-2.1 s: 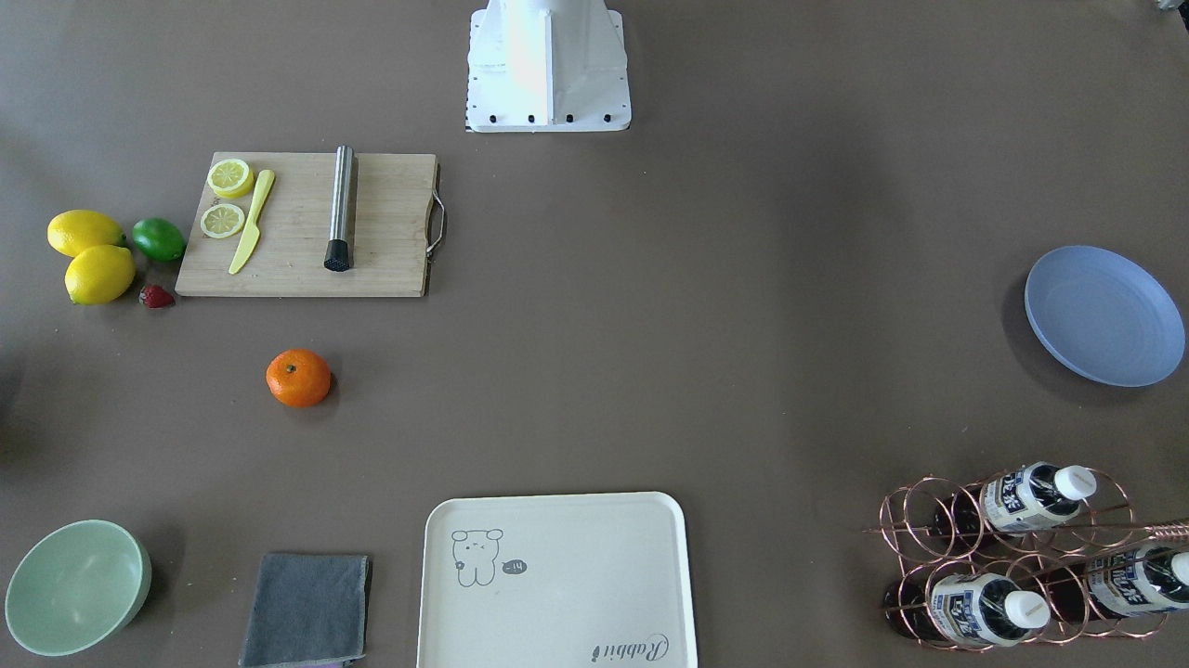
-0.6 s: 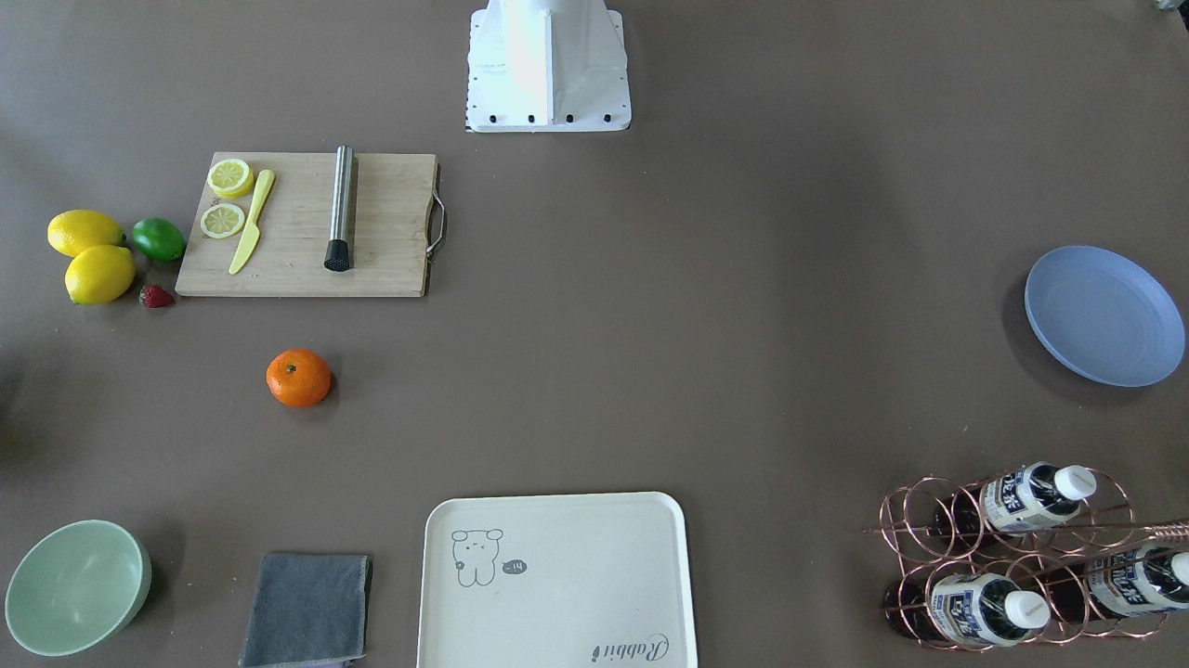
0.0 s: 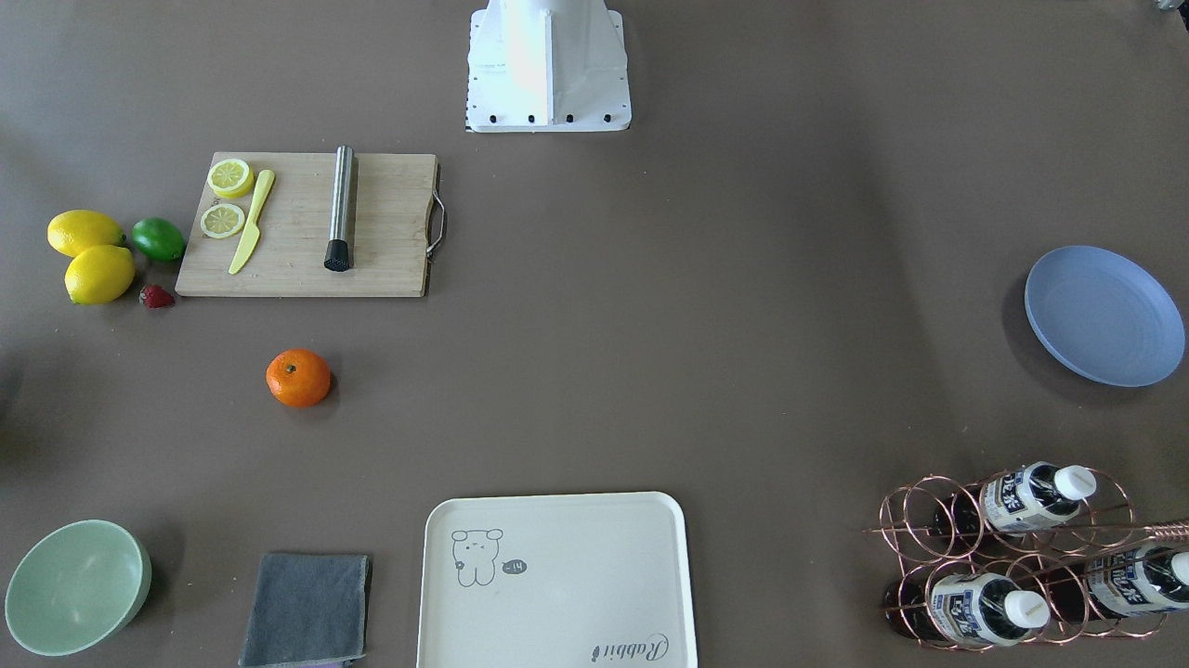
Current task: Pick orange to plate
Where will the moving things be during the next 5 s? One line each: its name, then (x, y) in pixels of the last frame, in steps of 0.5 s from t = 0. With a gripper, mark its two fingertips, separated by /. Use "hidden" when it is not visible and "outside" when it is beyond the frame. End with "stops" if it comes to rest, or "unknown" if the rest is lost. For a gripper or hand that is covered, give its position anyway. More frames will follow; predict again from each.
blue plate: (1104, 315) (1104, 315) (1104, 315) (1104, 315) (1098, 310) (1085, 295) (1059, 288) (1032, 280) (905, 269) (746, 256) (587, 243)
robot's left gripper: outside outside outside/(1184, 269) outside/(1139, 278) (1171, 301)/(1123, 285) (1145, 298)/(1134, 295) (1140, 307)/(1136, 306) (1124, 290)/(1122, 289) (993, 257)/(990, 256) (778, 250)/(775, 250) (635, 236)/(632, 236)
robot's right gripper: outside outside outside outside outside outside outside outside outside outside (84, 290)/(1, 295)

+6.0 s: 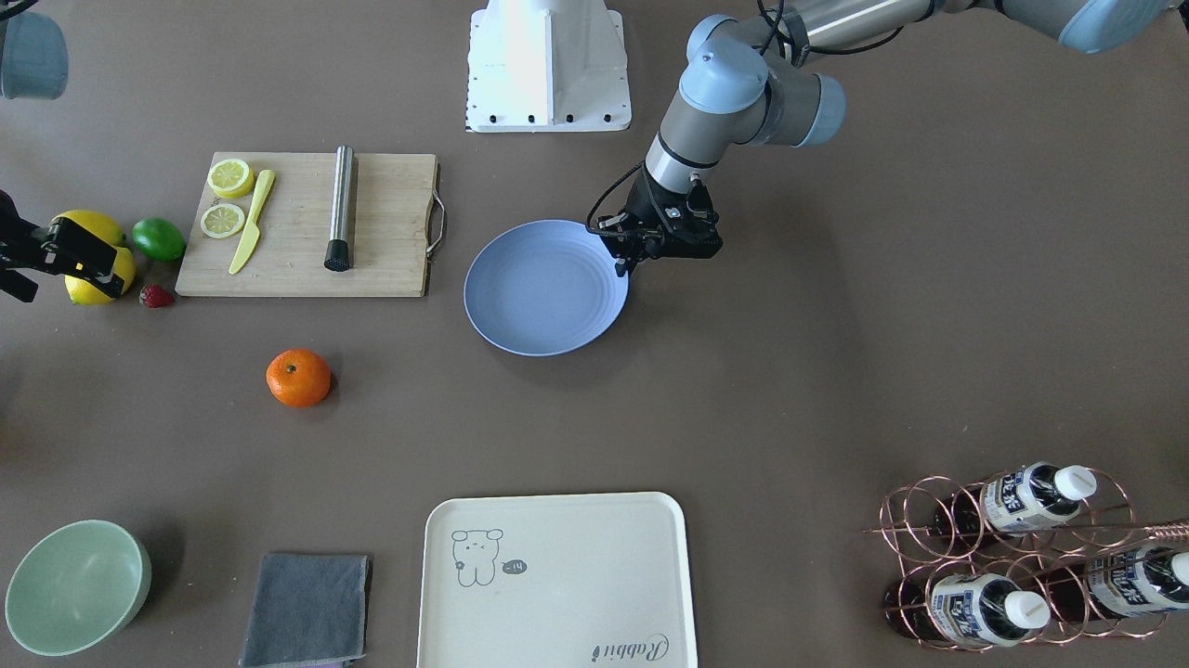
orange: (297, 377) (297, 377) (297, 377) (297, 377) (297, 377) (306, 371) (323, 361) (388, 338) (460, 312) (533, 287) (543, 289)
robot's left gripper: (621, 274)/(618, 274) (631, 281)/(597, 280) (685, 292)/(623, 285) (779, 334)/(711, 317) (848, 351)/(774, 335) (878, 349)/(804, 334) (909, 357)/(832, 339) (1025, 370)/(943, 347) (1142, 384)/(1056, 359) outside/(1115, 356) outside/(1182, 299)
robot's right gripper: (117, 291)/(37, 296) (131, 289)/(51, 295) (215, 305)/(137, 307) (294, 333)/(219, 333) (324, 368)/(256, 368) (332, 374)/(270, 374) (349, 362)/(294, 363) (446, 296)/(392, 293) (538, 256)/(487, 254) (571, 276)/(522, 273) (570, 289)/(520, 286)

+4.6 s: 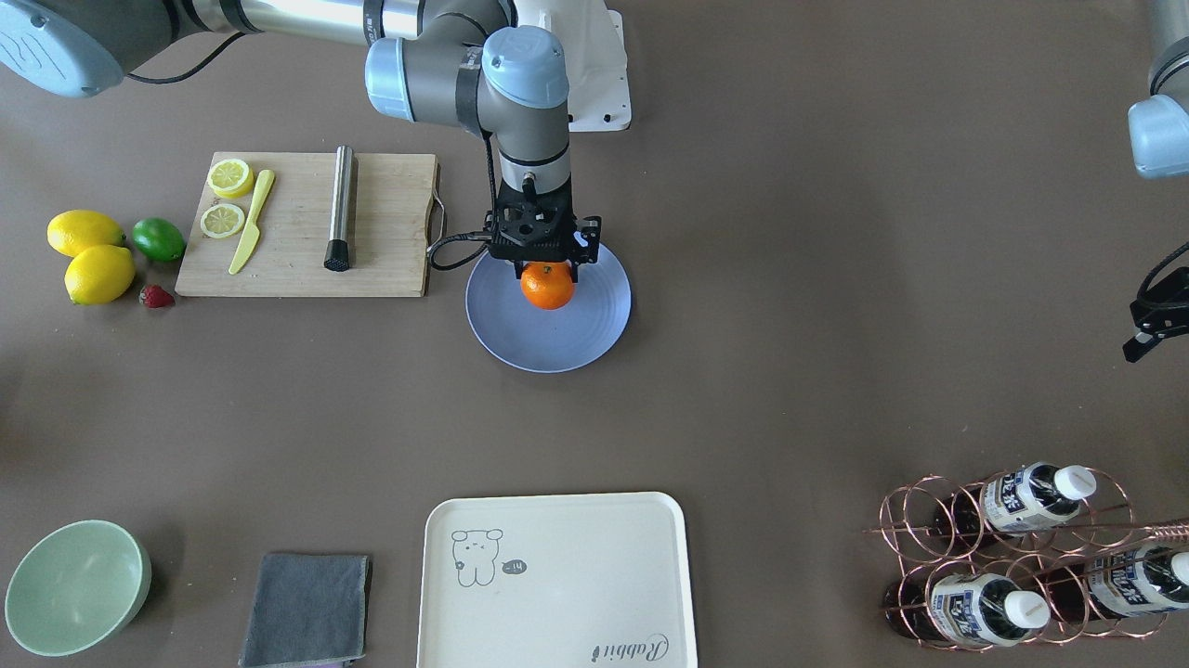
robot's left gripper: outside/(1129, 352) outside/(1185, 284) outside outside outside outside outside stops
robot's right gripper: (573, 280)/(523, 277) (570, 290)/(520, 286) (573, 291)/(508, 283) (402, 300)/(326, 290) (20, 298)/outside outside outside outside outside stops

